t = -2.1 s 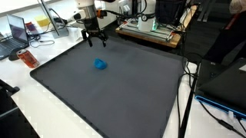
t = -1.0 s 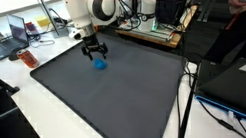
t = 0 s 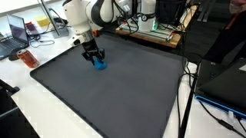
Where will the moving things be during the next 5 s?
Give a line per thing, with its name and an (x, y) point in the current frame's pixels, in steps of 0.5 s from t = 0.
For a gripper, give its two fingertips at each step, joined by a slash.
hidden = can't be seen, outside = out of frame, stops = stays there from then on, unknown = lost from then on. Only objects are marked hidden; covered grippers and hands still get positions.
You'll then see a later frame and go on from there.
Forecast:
blue crumpled cloth: (100, 64) (101, 63) (102, 63) (103, 58) (103, 47) (103, 31) (106, 34) (113, 49) (120, 54) stops
gripper: (95, 64)/(102, 64) (95, 64)/(101, 64) (98, 63)/(100, 63) (100, 59)/(103, 59) (100, 49)/(103, 49) (98, 32)/(102, 32) (96, 10)/(101, 10) outside outside (88, 5)/(112, 5) (95, 14)/(115, 15)

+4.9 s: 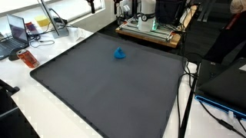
gripper: (94, 13)/(114, 14) (101, 17)/(119, 19) (102, 20)/(117, 27) (104, 22)/(117, 32) (109, 25)/(118, 36) (112, 30)/(119, 42) (120, 33)/(126, 45) (127, 35)/(133, 47) (129, 38)/(136, 49) (129, 38)/(136, 49) (129, 41)/(137, 51)

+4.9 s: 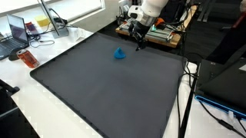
gripper: (130, 40)/(137, 50) (127, 43)/(135, 52) (125, 42)/(132, 51) (121, 41)/(130, 49) (119, 41)/(127, 48) (116, 42)/(126, 47) (114, 44)/(126, 47) (115, 45)/(126, 47) (112, 44)/(123, 46) (111, 44)/(123, 45) (111, 43)/(123, 43)

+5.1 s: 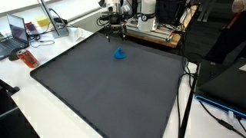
gripper: (111, 42)/(123, 41) (111, 38)/(123, 34) (105, 36)/(118, 34) (99, 36)/(112, 36) (100, 37)/(113, 37) (102, 37)/(115, 38) (107, 43)/(120, 46) (112, 46)/(123, 50) (113, 48)/(124, 53) (112, 50)/(123, 55) (115, 53)/(122, 56)

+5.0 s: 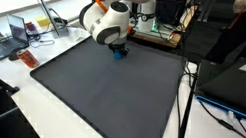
blue crumpled cloth: (119, 54) (119, 55) (119, 54) (117, 48) (117, 41) (118, 34) (117, 31) (115, 30) (114, 29) (111, 25) (111, 21)
gripper: (115, 53)/(122, 56) (117, 54)/(119, 55) (117, 54)/(118, 54) (116, 47)/(117, 47) (114, 38)/(115, 39) (116, 32)/(117, 32) (121, 30)/(122, 30) (117, 29)/(118, 29) (114, 27)/(115, 27) (112, 23)/(113, 22) (112, 19)/(117, 16)

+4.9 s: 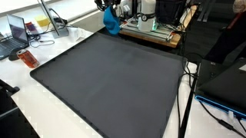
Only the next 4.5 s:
blue crumpled cloth: (111, 21) (108, 19) (107, 17) (109, 25) (114, 69) (118, 71) stops
gripper: (113, 19)/(116, 17) (109, 17)/(123, 11) (107, 15)/(127, 9) (109, 8)/(131, 2) (109, 3)/outside (100, 13)/(119, 14) (103, 30)/(120, 35) (112, 42)/(127, 48) (118, 41)/(133, 47) (118, 33)/(133, 40)

